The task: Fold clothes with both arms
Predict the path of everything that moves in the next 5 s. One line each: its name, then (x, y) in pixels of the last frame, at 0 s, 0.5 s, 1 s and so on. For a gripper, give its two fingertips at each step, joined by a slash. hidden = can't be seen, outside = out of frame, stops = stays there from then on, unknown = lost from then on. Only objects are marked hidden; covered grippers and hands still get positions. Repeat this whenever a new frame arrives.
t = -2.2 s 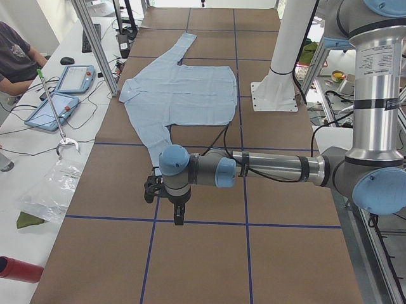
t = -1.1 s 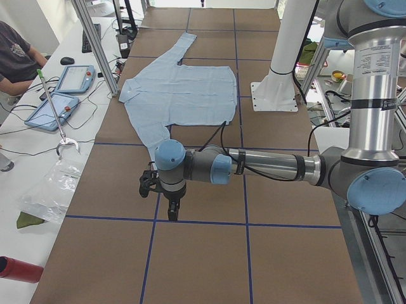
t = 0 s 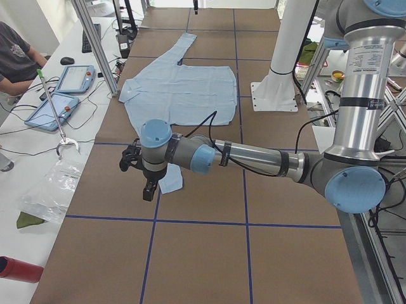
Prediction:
robot's right gripper: (197, 15)/(196, 11) (192, 27)/(192, 22) (189, 33)/(190, 28) (190, 36)/(191, 30) (192, 36)/(192, 31) (193, 37)/(193, 32) (194, 38)/(194, 34) (194, 38)/(194, 35) (194, 37)/(194, 36) (193, 37)/(193, 37) (189, 34)/(189, 34)

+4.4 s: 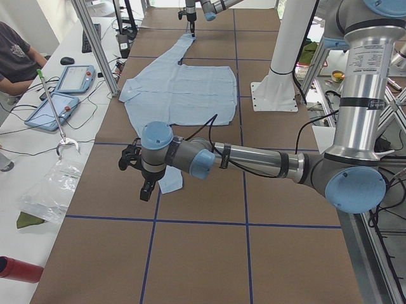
robot's left gripper: (147, 197)/(156, 177) (147, 199)/(156, 178) (147, 200)/(156, 180) (147, 203)/(155, 182) (146, 211)/(155, 190) (146, 213)/(155, 192) (146, 214)/(155, 193) (144, 214)/(153, 193) (141, 213)/(149, 192) (142, 196)/(145, 175) (159, 187)/(157, 169)
robot's right gripper: (194, 37)/(194, 37) (190, 35)/(190, 35) (179, 34)/(179, 33) (168, 47)/(168, 47) (159, 63)/(159, 62) (160, 75)/(160, 75) (163, 85)/(163, 85) (164, 94)/(162, 91) (166, 95)/(163, 87) (166, 88)/(166, 80) (170, 72)/(170, 64)

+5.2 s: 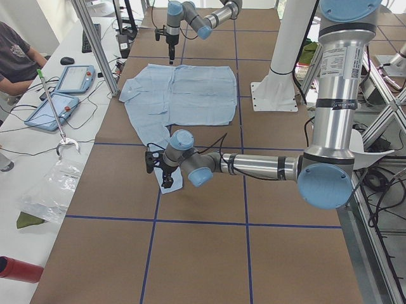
robot's left gripper: (163, 185)/(161, 168) (172, 186)/(169, 171) (177, 189)/(175, 177) (179, 191)/(177, 180) (180, 191)/(178, 181) (180, 190)/(179, 181) (181, 190)/(179, 182) (181, 188)/(180, 184) (181, 186)/(180, 185) (180, 179)/(180, 179) (172, 156)/(172, 156)
robot's right gripper: (172, 65)/(171, 57) (175, 52)/(174, 45) (176, 50)/(175, 44) (176, 51)/(175, 44) (176, 51)/(175, 45) (176, 51)/(175, 45) (176, 51)/(175, 45) (176, 51)/(175, 45) (176, 51)/(175, 45) (176, 50)/(176, 44) (180, 49)/(180, 43)

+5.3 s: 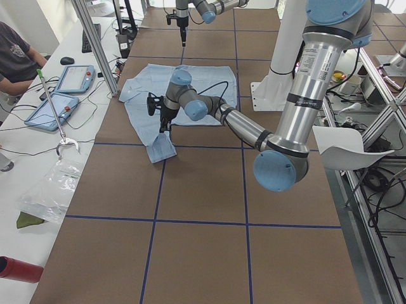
robot's left gripper: (162, 132)/(161, 132) (153, 97)/(153, 97) (156, 66)/(156, 66) (168, 63)/(168, 63) (172, 63)/(172, 62) (175, 67)/(175, 67) (187, 68)/(185, 62) (181, 76)/(178, 63) (182, 89)/(179, 76) (186, 102)/(185, 88) (190, 104)/(189, 90)
robot's right gripper: (184, 47)/(183, 41) (189, 44)/(187, 38) (191, 42)/(189, 35) (191, 42)/(189, 35) (192, 42)/(190, 35) (192, 42)/(190, 36) (190, 42)/(188, 35) (188, 41)/(186, 35) (190, 45)/(190, 39) (197, 56)/(197, 50) (207, 64)/(207, 58)

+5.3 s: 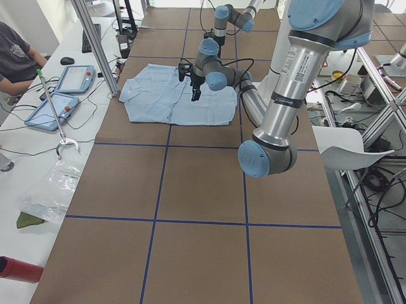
robot's left gripper: (193, 101)/(192, 87) (194, 100)/(193, 86) (194, 99)/(193, 85) (194, 99)/(193, 85) (194, 99)/(193, 86) (194, 100)/(193, 86) (194, 100)/(193, 86) (194, 100)/(193, 87) (194, 101)/(193, 87) (198, 102)/(196, 88) (220, 109)/(216, 97)
robot's right gripper: (217, 64)/(217, 58) (225, 65)/(224, 59) (226, 69)/(225, 62) (227, 69)/(227, 65) (228, 69)/(228, 66) (229, 69)/(228, 66) (229, 69)/(228, 66) (229, 70)/(228, 67) (229, 69)/(229, 69) (227, 67)/(227, 67) (223, 64)/(223, 64)

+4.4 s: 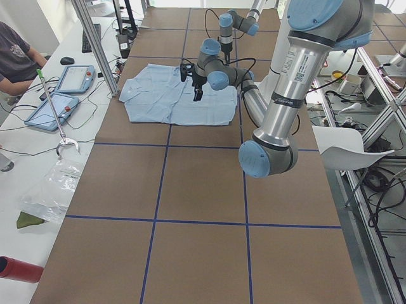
robot's left gripper: (195, 101)/(194, 87) (216, 107)/(212, 94) (224, 117)/(219, 106) (224, 123)/(220, 113) (224, 126)/(221, 118) (224, 125)/(222, 117) (224, 125)/(223, 117) (225, 127)/(224, 119) (227, 127)/(225, 120) stops

